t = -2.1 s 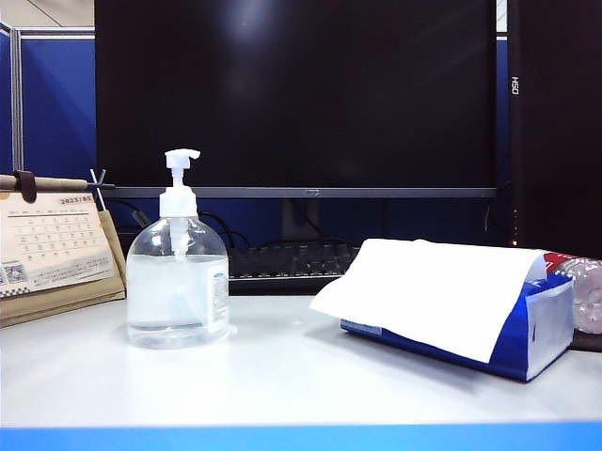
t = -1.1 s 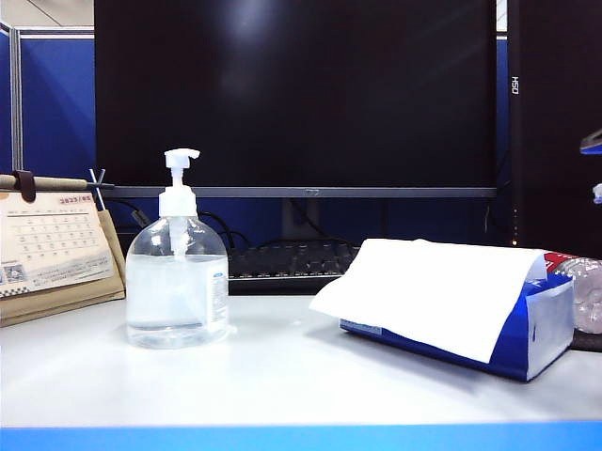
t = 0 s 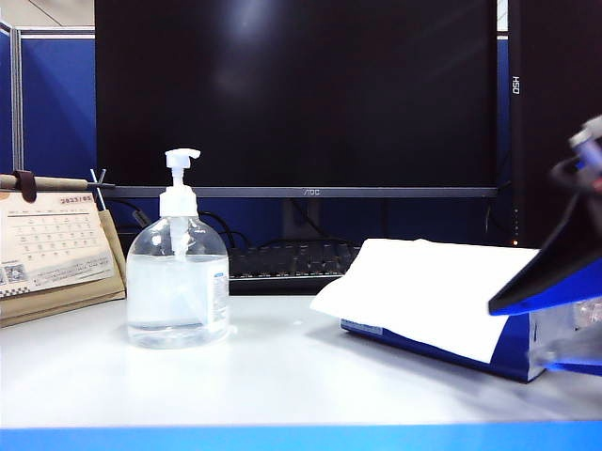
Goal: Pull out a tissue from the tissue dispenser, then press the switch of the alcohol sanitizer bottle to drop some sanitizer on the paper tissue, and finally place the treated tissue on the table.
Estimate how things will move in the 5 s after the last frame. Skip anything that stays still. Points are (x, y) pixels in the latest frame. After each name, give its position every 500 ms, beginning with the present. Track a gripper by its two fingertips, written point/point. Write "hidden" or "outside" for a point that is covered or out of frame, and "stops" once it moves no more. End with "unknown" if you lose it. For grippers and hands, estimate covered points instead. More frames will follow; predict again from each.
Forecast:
white paper tissue: (433, 290) (423, 270) (410, 181) (400, 8) (277, 155) (220, 174) (211, 212) (207, 240) (200, 238) stops
blue Tempo tissue pack: (459, 315) (448, 302) (438, 291) stops
robot's left gripper: outside outside outside outside outside (59, 52)/(77, 14) (100, 99)/(120, 64) (99, 72)/(118, 37) (121, 122)/(139, 92) (166, 145)/(179, 125) (182, 138)/(182, 138)
robot's right gripper: (478, 286)/(526, 343) (353, 262)/(380, 311) (440, 216)/(441, 219) outside (263, 16)/(264, 20) (231, 23)/(231, 27) (212, 120)/(213, 122) (210, 165)/(211, 167) (209, 154)/(211, 156) stops

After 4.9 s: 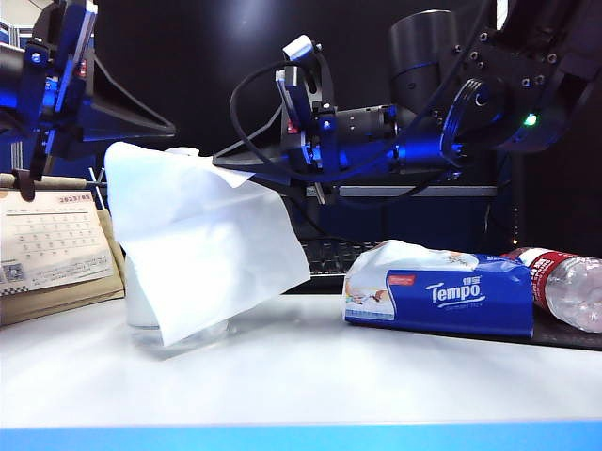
white paper tissue: (198, 234) (198, 234) (198, 234) (200, 235) (200, 235) (208, 235) (213, 231) (217, 228) (229, 226) (256, 178) (333, 86)
clear sanitizer pump bottle: (178, 263) (178, 263) (178, 263) (181, 263) (181, 263) (186, 263) stops
robot's left gripper: (182, 138)/(182, 138) (188, 119)/(188, 119) (190, 143)/(190, 143) (196, 151)/(196, 151) (211, 146)/(211, 146) (214, 158)/(214, 158) (216, 161)/(216, 161) (219, 180)/(219, 180) (214, 154)/(214, 154) (97, 43)/(97, 43) outside
robot's right gripper: (213, 154)/(214, 156) (213, 153)/(214, 155) (213, 149)/(214, 151) (213, 149)/(214, 151) (213, 149)/(214, 151) (213, 147)/(214, 149) (213, 139)/(215, 141) (213, 137)/(214, 139) (241, 145)/(242, 147) (255, 115)/(255, 117) (326, 9)/(327, 11)

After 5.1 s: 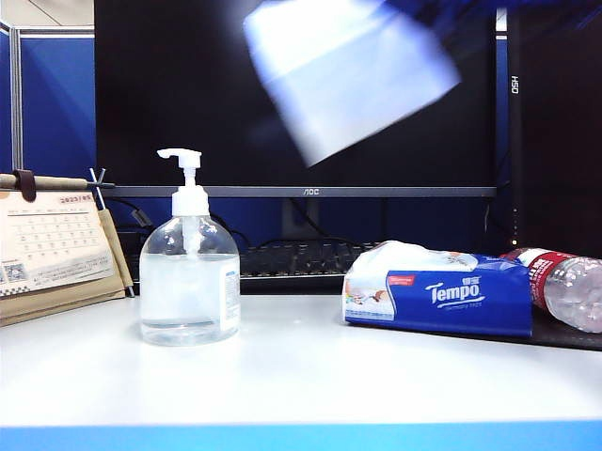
white paper tissue: (349, 68) (448, 1) (467, 34) (465, 162) (426, 283) (385, 335) (388, 331) stops
robot's right gripper: outside outside outside (454, 25)/(455, 28) (395, 183)/(397, 186) (372, 308)/(374, 308) (335, 284)/(394, 328) outside/(529, 3) outside outside outside

